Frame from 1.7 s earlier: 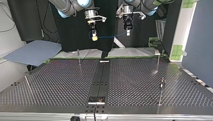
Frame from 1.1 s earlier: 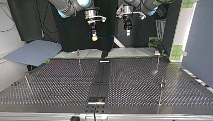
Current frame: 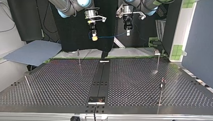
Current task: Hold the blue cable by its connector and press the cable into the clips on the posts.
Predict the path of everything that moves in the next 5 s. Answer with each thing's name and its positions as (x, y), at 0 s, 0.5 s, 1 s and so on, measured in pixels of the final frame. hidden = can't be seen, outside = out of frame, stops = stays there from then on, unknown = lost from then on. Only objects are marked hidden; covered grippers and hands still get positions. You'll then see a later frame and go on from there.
robot's left gripper: (128, 35) (128, 35) (128, 35) (128, 35) (128, 35) (128, 34) (127, 32) (127, 32) (127, 32) (126, 37) (130, 39)
robot's right gripper: (95, 38) (95, 38) (95, 38) (95, 38) (95, 38) (95, 38) (98, 35) (101, 33) (102, 32) (100, 33) (100, 38)

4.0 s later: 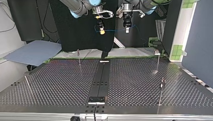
blue cable: (123, 30) (124, 33) (125, 36) (126, 39) (130, 44) (134, 49) (138, 55) (142, 61) (146, 66) (147, 69) (148, 71)
robot's left gripper: (127, 32) (126, 37) (130, 39) (133, 41) (137, 48) (147, 53) (156, 55) (164, 64) (171, 71) (173, 75) (174, 79)
robot's right gripper: (102, 32) (100, 33) (100, 38) (101, 42) (99, 49) (101, 53) (103, 58) (108, 61) (115, 64) (112, 68) (111, 68)

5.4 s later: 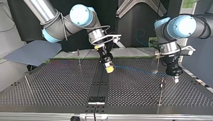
blue cable: (148, 73) (148, 74) (149, 75) (149, 76) (147, 76) (146, 76) (146, 76) (146, 77) stops
robot's left gripper: (177, 82) (178, 84) (180, 88) (177, 88) (173, 89) (172, 90) (173, 87) (176, 86) (177, 88) (179, 91) (180, 92)
robot's right gripper: (111, 68) (113, 70) (113, 70) (111, 71) (107, 73) (106, 76) (106, 75) (104, 77) (102, 83) (102, 85) (102, 86)

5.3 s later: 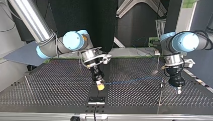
blue cable: (146, 79) (145, 79) (145, 80) (142, 76) (141, 71) (140, 71) (139, 71) (141, 71) stops
robot's left gripper: (179, 93) (180, 90) (178, 84) (168, 73) (166, 68) (154, 61) (155, 64) (164, 71) stops

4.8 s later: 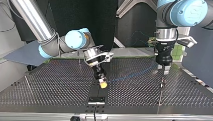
blue cable: (141, 72) (142, 71) (142, 71) (143, 71) (141, 70) (137, 68) (126, 63) (118, 61) (120, 60) (120, 59) (118, 59)
robot's left gripper: (163, 70) (165, 70) (167, 70) (168, 70) (168, 70) (152, 62) (134, 57) (133, 59) (134, 61) (137, 63) (139, 65)
robot's right gripper: (105, 83) (105, 83) (105, 83) (105, 83) (105, 83) (105, 83) (105, 83) (105, 83) (109, 80) (107, 79) (107, 77)

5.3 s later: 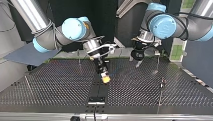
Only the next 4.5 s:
robot's left gripper: (134, 63) (129, 63) (126, 63) (125, 65) (124, 64) (122, 64) (121, 68) (118, 70) (117, 71) (118, 72)

